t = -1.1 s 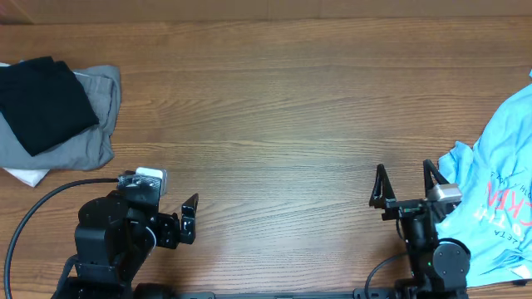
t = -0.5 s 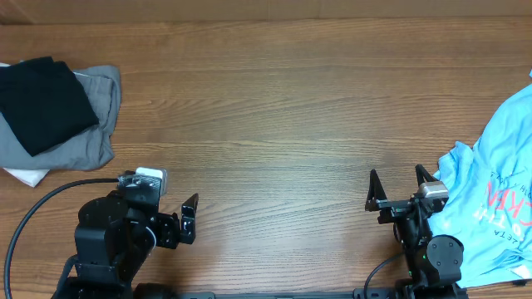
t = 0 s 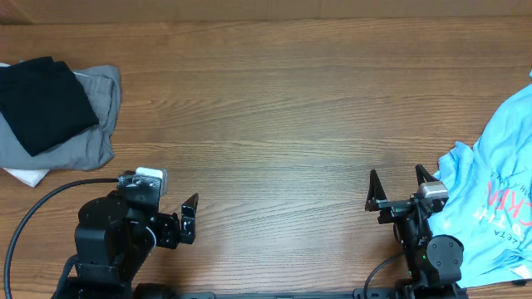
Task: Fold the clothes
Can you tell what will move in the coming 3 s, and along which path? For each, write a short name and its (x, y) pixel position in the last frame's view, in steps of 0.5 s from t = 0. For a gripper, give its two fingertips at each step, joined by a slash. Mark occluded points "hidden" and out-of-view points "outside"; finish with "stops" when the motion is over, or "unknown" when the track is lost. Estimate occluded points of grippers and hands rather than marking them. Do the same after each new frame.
robot's left gripper: (146, 188)/(194, 195) (148, 194)/(194, 200) (156, 174)/(200, 180) stops

